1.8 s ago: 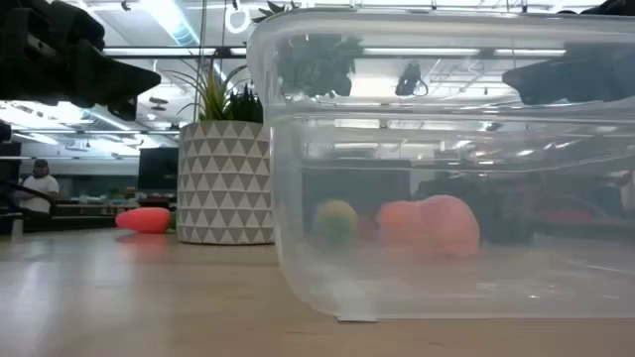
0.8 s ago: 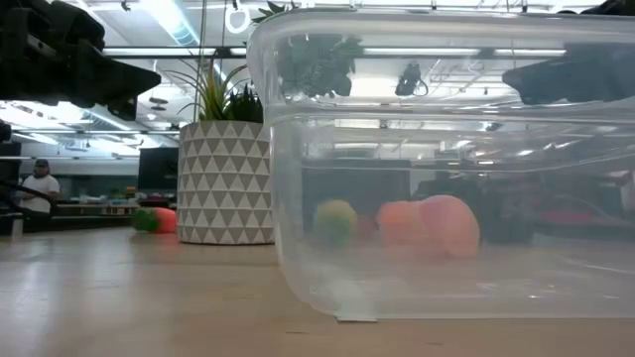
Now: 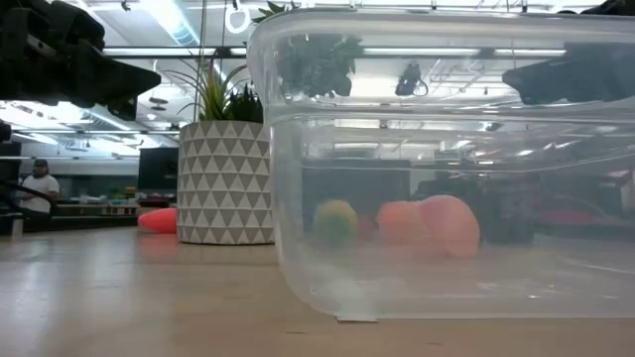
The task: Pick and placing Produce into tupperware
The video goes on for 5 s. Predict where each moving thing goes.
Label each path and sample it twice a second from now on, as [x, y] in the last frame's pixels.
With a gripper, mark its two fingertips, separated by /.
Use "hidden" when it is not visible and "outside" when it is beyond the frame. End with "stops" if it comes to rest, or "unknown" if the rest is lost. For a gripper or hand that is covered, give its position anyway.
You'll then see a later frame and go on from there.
robot's left gripper: [160, 82]/[157, 80] [159, 82]/[157, 80] [160, 82]/[157, 80] [160, 82]/[157, 80] [159, 81]/[157, 79] [160, 58]/[158, 55] outside outside outside outside outside
robot's right gripper: [499, 69]/[497, 71] [499, 69]/[497, 71] [499, 70]/[497, 71] [499, 70]/[497, 71] [499, 69]/[497, 71] outside outside outside outside outside outside

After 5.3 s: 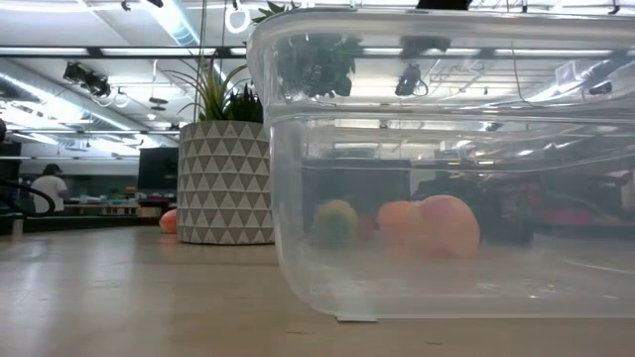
orange toy fruit: [404, 225] [404, 225] [404, 225] [404, 225] [404, 225] [404, 225] [403, 223] [406, 176] [417, 65] [409, 51] [396, 61]
robot's right gripper: [397, 38]/[397, 53] [430, 124]/[417, 133] [408, 162]/[402, 171] [389, 166]/[387, 174] [402, 205]/[392, 203] [402, 229]/[393, 222] [399, 228]/[393, 223] [396, 203]/[390, 201] [400, 58]/[390, 92] outside/[438, 5] [389, 51]/[369, 104]

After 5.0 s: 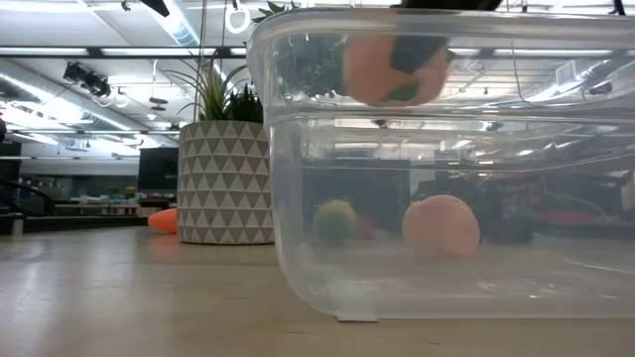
orange toy fruit: [396, 61] [353, 54] [358, 69] [368, 105] [352, 108] [351, 109] [347, 178] [352, 223] [360, 222] [365, 222] [368, 222]
robot's left gripper: [168, 16]/[163, 12] [168, 16]/[163, 12] [168, 16]/[163, 12] [168, 16]/[163, 12] [168, 16]/[163, 12] [168, 16]/[162, 12] [168, 16]/[162, 13] [167, 17]/[162, 13] [167, 19]/[163, 14] [181, 36]/[178, 33] [194, 43]/[195, 40]
robot's right gripper: [389, 51]/[369, 104] [344, 55]/[325, 102] [356, 82]/[324, 111] [374, 118]/[332, 136] [355, 118]/[319, 136] [353, 119]/[318, 137] [353, 118]/[317, 140] [354, 55]/[328, 86] [424, 4]/[396, 41] [462, 134]/[453, 135] [465, 168]/[457, 178]

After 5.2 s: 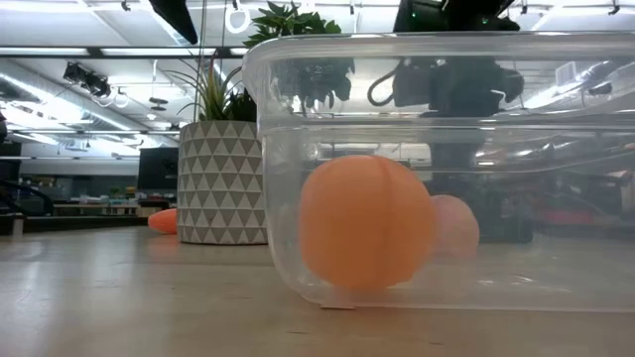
robot's right gripper: [446, 166]/[432, 176] [461, 209]/[431, 210] [455, 222]/[426, 221] [458, 231]/[430, 230] [455, 231]/[435, 230] [447, 221]/[433, 221] [390, 119]/[375, 127] [452, 3]/[423, 33] outside outside/[530, 35] outside/[545, 36]

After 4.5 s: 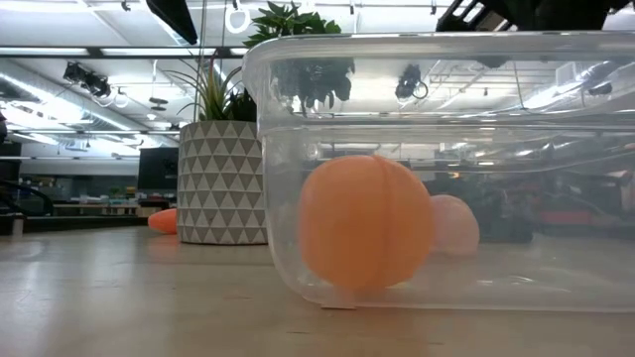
red toy strawberry: hidden hidden hidden hidden hidden hidden hidden hidden [389, 45] [433, 37] [397, 64]
robot's right gripper: outside/[530, 35] outside/[545, 36] [438, 84]/[420, 108] [352, 149]/[362, 158] [347, 185]/[365, 191] [346, 218]/[367, 222] [343, 219]/[360, 223] [346, 218]/[360, 221] [341, 113]/[353, 129] outside [357, 40]/[358, 85]

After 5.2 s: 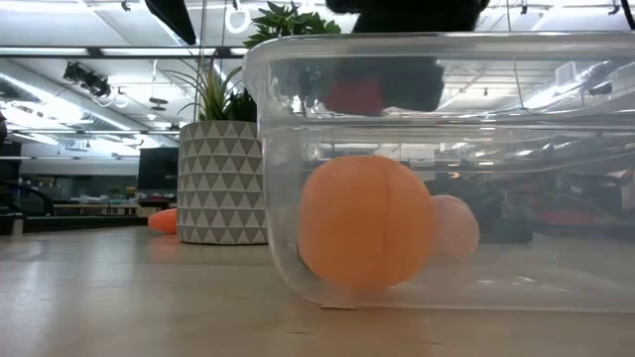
red toy strawberry: [353, 86] [345, 87] [345, 178] [430, 216] [483, 240] stops
robot's left gripper: [193, 44]/[193, 41] [192, 44]/[193, 41] [192, 44]/[193, 41] [192, 44]/[193, 41] [177, 56]/[182, 53] [156, 128]/[164, 124] [164, 166]/[179, 149] [170, 198]/[191, 179] [172, 220]/[190, 208] [172, 223]/[190, 219] [160, 232]/[177, 230]
robot's right gripper: [335, 67]/[340, 104] [326, 66]/[332, 105] [329, 58]/[335, 106] [333, 46]/[341, 94] [432, 60]/[435, 81] [438, 77]/[444, 92] [442, 75]/[452, 96] [437, 72]/[450, 94] [436, 71]/[449, 93] [435, 70]/[449, 93] [428, 75]/[443, 96]

